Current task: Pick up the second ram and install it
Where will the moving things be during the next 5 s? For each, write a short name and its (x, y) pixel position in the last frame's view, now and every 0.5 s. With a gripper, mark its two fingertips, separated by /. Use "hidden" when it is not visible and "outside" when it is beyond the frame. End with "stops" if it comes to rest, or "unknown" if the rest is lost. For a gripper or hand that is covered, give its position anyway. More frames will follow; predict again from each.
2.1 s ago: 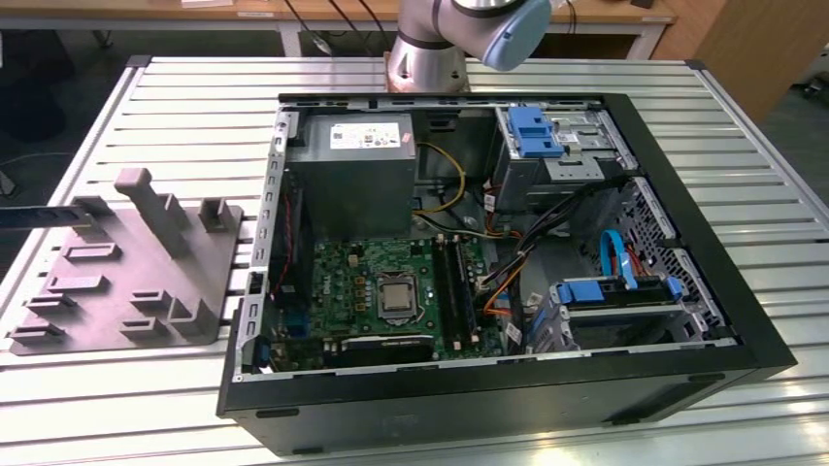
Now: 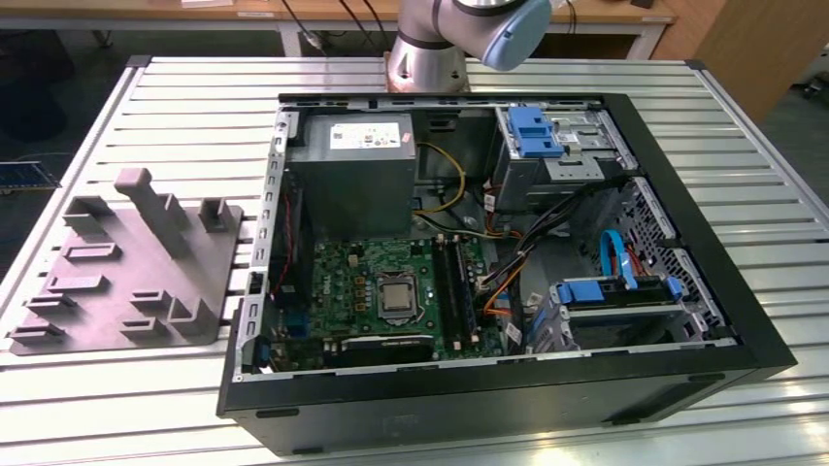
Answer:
blue RAM stick: (25, 175) (26, 175) (28, 175) (30, 175) (32, 175) (37, 175) (41, 175) (47, 175) (51, 175) (55, 175) (60, 175)
gripper: outside outside outside outside outside outside outside outside (2, 182)/(1, 183) (12, 182)/(11, 183) (26, 181)/(26, 183)

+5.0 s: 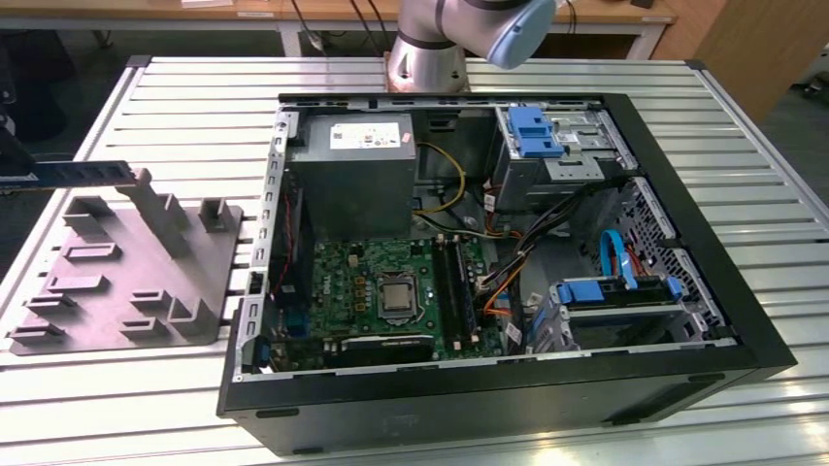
blue RAM stick: (60, 175) (65, 174) (73, 173) (83, 173) (97, 173) (112, 173) (128, 173) (146, 173) (164, 173) (182, 173) (200, 173)
gripper: (26, 181)/(26, 183) (41, 181)/(40, 182) (56, 181)/(55, 182) (71, 181)/(71, 182) (86, 181)/(85, 182) (100, 181)/(99, 182) (117, 181)/(117, 182) (135, 181)/(134, 182) (152, 180)/(152, 182) (170, 180)/(169, 181) (188, 180)/(187, 181)

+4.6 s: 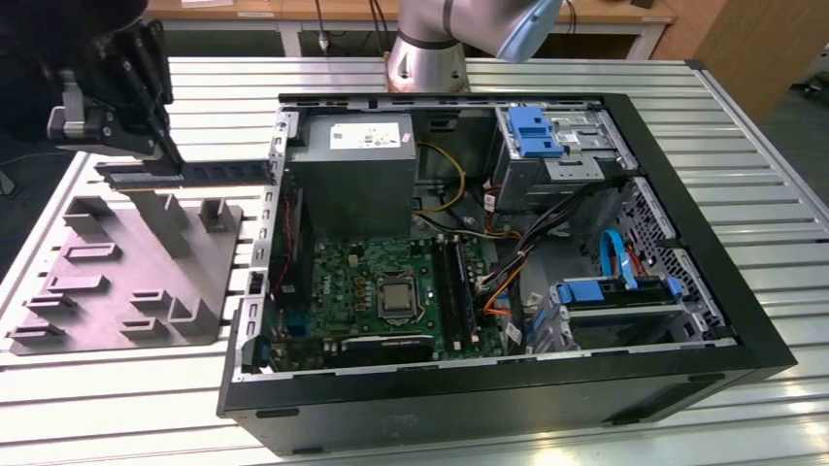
blue RAM stick: (185, 173) (203, 173) (222, 173) (240, 173) (258, 173) (278, 173) (299, 172) (321, 172) (342, 172) (360, 172) (376, 172)
gripper: (173, 180)/(173, 181) (191, 179)/(191, 181) (209, 179)/(209, 180) (226, 179)/(225, 180) (245, 178)/(245, 180) (266, 178)/(266, 179) (287, 178)/(287, 179) (309, 177)/(309, 178) (331, 177)/(331, 178) (352, 177)/(352, 178) (365, 178)/(365, 179)

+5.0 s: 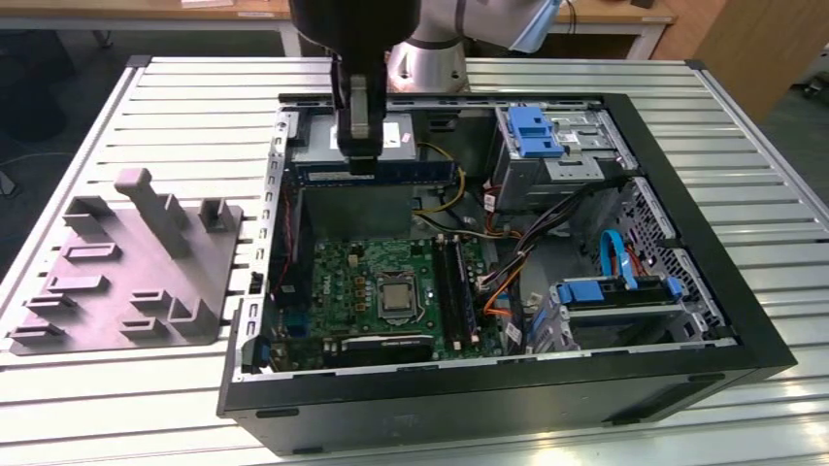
blue RAM stick: (376, 172) (383, 177) (391, 183) (399, 188) (402, 193) (404, 198) (405, 202) (406, 207) (407, 211) stops
gripper: (365, 178)/(365, 179) (374, 181)/(374, 182) (383, 186)/(383, 187) (390, 192)/(390, 193) (394, 197)/(394, 198) (396, 203)/(396, 204) (397, 207)/(397, 208) (397, 210)/(397, 211) (398, 213)/(398, 214) stops

